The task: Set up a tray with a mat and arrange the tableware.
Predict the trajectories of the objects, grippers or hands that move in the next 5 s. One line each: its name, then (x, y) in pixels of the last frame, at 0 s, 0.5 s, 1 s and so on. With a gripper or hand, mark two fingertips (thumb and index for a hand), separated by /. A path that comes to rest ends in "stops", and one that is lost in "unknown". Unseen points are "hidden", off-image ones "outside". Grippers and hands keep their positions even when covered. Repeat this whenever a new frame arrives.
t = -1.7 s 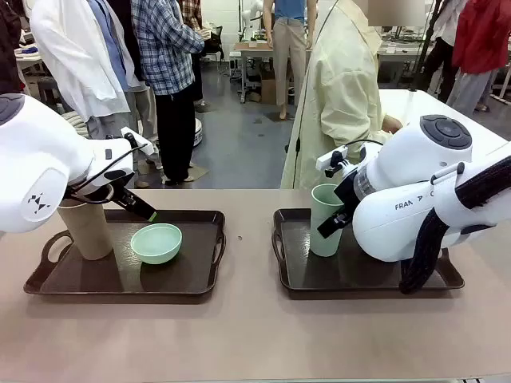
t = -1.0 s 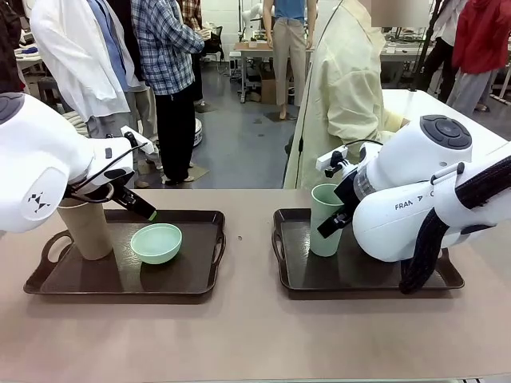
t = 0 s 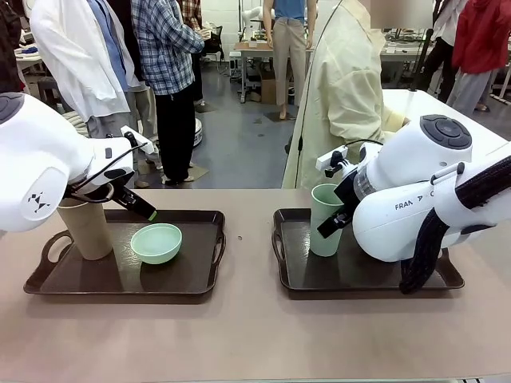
light blue cloth mat: hidden hidden hidden (410, 115) (385, 121) (336, 127) (269, 132) (207, 133) (181, 147) (164, 158) (148, 164)
hand on the left: outside outside outside (416, 116)/(423, 119) (376, 119)/(381, 124) (323, 124)/(322, 128) (252, 125)/(251, 130) (196, 117)/(195, 123) (170, 128)/(174, 133) (143, 140)/(147, 145) (120, 147)/(121, 152)
hand on the right: (408, 124)/(415, 128) (405, 119)/(413, 122) (403, 113)/(410, 116) (400, 108)/(408, 110) (388, 112)/(392, 117) (346, 119)/(351, 124) (285, 126)/(289, 133) (231, 136)/(229, 143) (205, 145)/(202, 155) (192, 153)/(192, 163) (176, 156)/(181, 165)
robot's left gripper: (151, 216)/(124, 199) (146, 216)/(119, 199) (116, 220)/(86, 203) (82, 219)/(48, 206) (49, 199)/(28, 205) outside outside outside stops
robot's right gripper: (348, 216)/(322, 234) (365, 218)/(337, 235) (405, 230)/(369, 245) (417, 236)/(373, 247) (468, 216)/(434, 205) outside outside outside stops

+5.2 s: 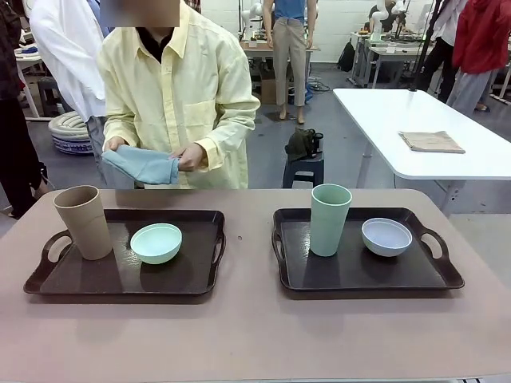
light blue cloth mat: (143, 165) (140, 161) (139, 162) (144, 160) (157, 153) (161, 143) (171, 124) (173, 130) (174, 145) stops
hand on the left: (112, 148)/(111, 153) (106, 144)/(105, 152) (105, 146)/(104, 153) (110, 145)/(108, 152) (122, 139)/(121, 147) (142, 119)/(141, 127) (167, 109)/(164, 116) (161, 128)/(158, 134) (159, 127)/(157, 135) (156, 118)/(156, 127) (150, 118)/(153, 124)
hand on the right: (170, 156)/(176, 164) (168, 152)/(174, 161) (168, 150)/(175, 160) (172, 147)/(180, 157) (184, 142)/(192, 152) (181, 145)/(178, 176) (180, 135)/(166, 149) (179, 119)/(170, 126) (177, 112)/(176, 120) (168, 108)/(163, 116) (160, 106)/(152, 115)
robot's left gripper: outside outside outside outside outside outside outside outside/(4, 177) outside outside/(0, 188) (12, 190)/(30, 172)
robot's right gripper: outside outside outside outside outside (501, 199)/(475, 180) (406, 139)/(364, 122) (331, 153)/(283, 145) (305, 167)/(259, 159) (304, 165)/(258, 156) (268, 184)/(224, 176)

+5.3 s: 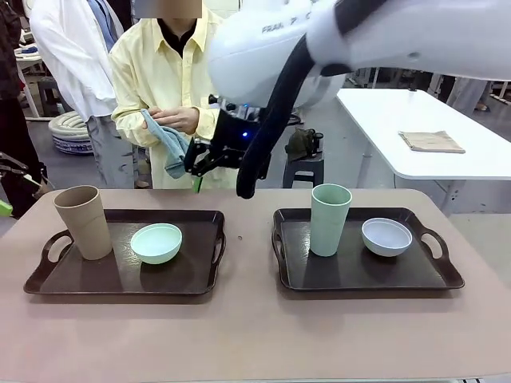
mint green bowl: (157, 243) (157, 243) (157, 243) (157, 243) (157, 243) (157, 243) (157, 243) (157, 243) (159, 242) (160, 241) (159, 226)
light blue cloth mat: (172, 147) (171, 148) (168, 152) (162, 156) (162, 156) (159, 155) (158, 154) (167, 154) (174, 155) (180, 156) (181, 158)
hand on the left: (150, 117)/(154, 123) (150, 119)/(156, 127) (149, 121)/(159, 136) (145, 120)/(149, 126) (144, 123)/(151, 130) (142, 124)/(147, 132) (138, 121)/(135, 129) (138, 121)/(133, 127) (142, 121)/(139, 129) stops
hand on the right: (160, 110)/(151, 117) (161, 109)/(154, 117) outside outside outside outside outside (200, 107)/(198, 115) (202, 106)/(200, 114) (205, 106)/(204, 114) (217, 109)/(217, 118)
robot's left gripper: (12, 211)/(40, 190) (17, 214)/(43, 194) (43, 217)/(65, 197) (56, 222)/(78, 202) (55, 222)/(77, 202) (65, 228)/(84, 208) (75, 240)/(95, 220) (91, 243)/(103, 231) (91, 242)/(104, 229) (95, 240)/(102, 232) (85, 238)/(104, 219)
robot's right gripper: (241, 194)/(198, 190) (220, 206)/(178, 204) (206, 220)/(164, 221) (203, 219)/(162, 220) (202, 220)/(161, 221) (200, 232)/(161, 234) (198, 235)/(160, 239) (193, 241)/(169, 243) (192, 240)/(173, 242) (183, 241)/(181, 241) (184, 231)/(182, 231)

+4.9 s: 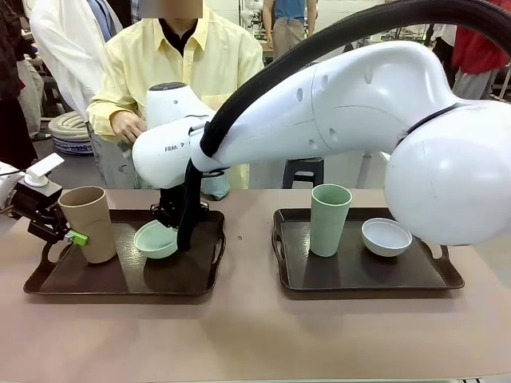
tall beige cup: (89, 224) (61, 170) (52, 156) (44, 142) (35, 128) stops
mint green bowl: (158, 239) (164, 176) (162, 170) (160, 164) (158, 158) stops
light blue cloth mat: (182, 160) (179, 153) (170, 149) (161, 144) (152, 140) (134, 180) (124, 221) (124, 263) (125, 271) (127, 268) (129, 266)
hand on the left: (146, 125)/(143, 135) (137, 112)/(132, 121) (112, 102)/(108, 111) (86, 92)/(85, 101) (61, 82)/(61, 90) (29, 150)/(30, 158) (13, 207)/(10, 221) (21, 250)/(7, 275) (66, 222)/(57, 236) (87, 203)/(81, 210) outside
hand on the right: (214, 110)/(214, 118) (230, 107)/(228, 117) (228, 104)/(226, 114) (226, 102)/(225, 111) (224, 99)/(223, 108) (220, 158)/(214, 170) (210, 206)/(207, 221) (191, 238)/(201, 258) (209, 214)/(220, 230) (222, 200)/(228, 209) outside
robot's left gripper: (86, 242)/(105, 224) (64, 196)/(86, 176) (38, 152)/(63, 131) stops
robot's right gripper: (183, 237)/(181, 237) (194, 183)/(192, 183) (193, 157)/(191, 157) stops

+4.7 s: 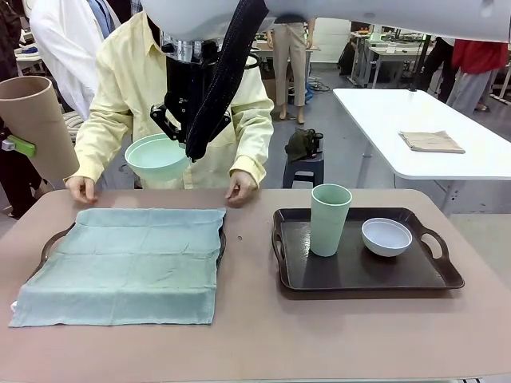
tall beige cup: (35, 128) (36, 131) (47, 159) (61, 192) (70, 204) (77, 208) (84, 213) (92, 220) (95, 222) stops
mint green bowl: (158, 158) (159, 160) (158, 183) (158, 211) (162, 226) (164, 234) (164, 239) stops
hand on the right: (227, 197)/(230, 203) outside outside outside outside outside (274, 175)/(278, 180) outside outside outside outside
robot's left gripper: (38, 152)/(63, 131) (38, 152)/(63, 131) (49, 184)/(76, 163) (60, 218)/(85, 197) (67, 224)/(89, 203) (70, 229)/(92, 208) (83, 234)/(103, 214) (90, 242)/(110, 221) (89, 243)/(111, 219) (77, 241)/(99, 218) (42, 227)/(60, 206)
robot's right gripper: (191, 160)/(189, 159) (191, 160)/(189, 160) (189, 182)/(187, 182) (185, 217)/(183, 218) (187, 223)/(186, 224) (188, 226)/(187, 226) (188, 240)/(186, 240) (186, 241)/(185, 241) (196, 240)/(174, 242) (203, 230)/(170, 233) (213, 217)/(184, 219)

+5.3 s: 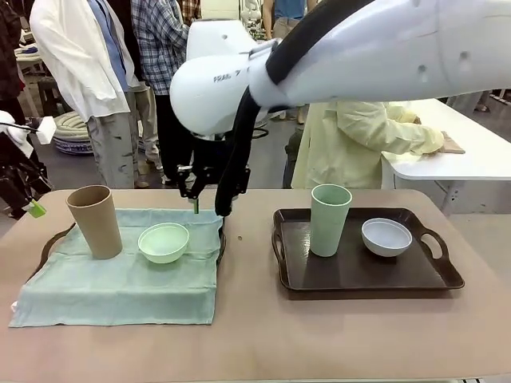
beige cloth mat: (431, 142) (429, 138) (419, 131) (396, 134) (362, 139) (333, 143) (327, 151) (338, 160) (341, 163) (340, 162) (335, 160)
hand on the left: (445, 141)/(451, 149) (446, 140)/(453, 148) (422, 132)/(425, 139) (390, 131)/(392, 136) (348, 132)/(347, 138) (313, 135)/(313, 141) (300, 141)/(301, 148) (309, 147)/(308, 154) (312, 148)/(310, 156) (310, 147)/(308, 155) (306, 146)/(304, 154)
hand on the right: (417, 123)/(422, 128) (423, 120)/(430, 124) (414, 114)/(421, 118) (394, 120)/(401, 124) (366, 126)/(372, 130) (348, 131)/(353, 137) (349, 140)/(355, 147) (361, 150)/(369, 159) (366, 154)/(374, 162) (365, 153)/(373, 161) (360, 151)/(369, 159)
robot's left gripper: (41, 215)/(48, 193) (24, 200)/(18, 178) (70, 158)/(52, 146) (71, 159)/(52, 147) (70, 159)/(52, 147) (70, 159)/(52, 147) (75, 160)/(56, 149) (102, 169)/(78, 166) (110, 159)/(83, 165) (88, 147)/(61, 159) (74, 146)/(51, 160)
robot's right gripper: (227, 209)/(197, 211) (260, 190)/(225, 190) (274, 185)/(237, 187) (275, 182)/(238, 184) (275, 182)/(238, 184) (275, 182)/(238, 184) (275, 181)/(239, 183) (327, 158)/(293, 152) (403, 168)/(372, 154) (462, 183)/(431, 165) (479, 187)/(449, 166)

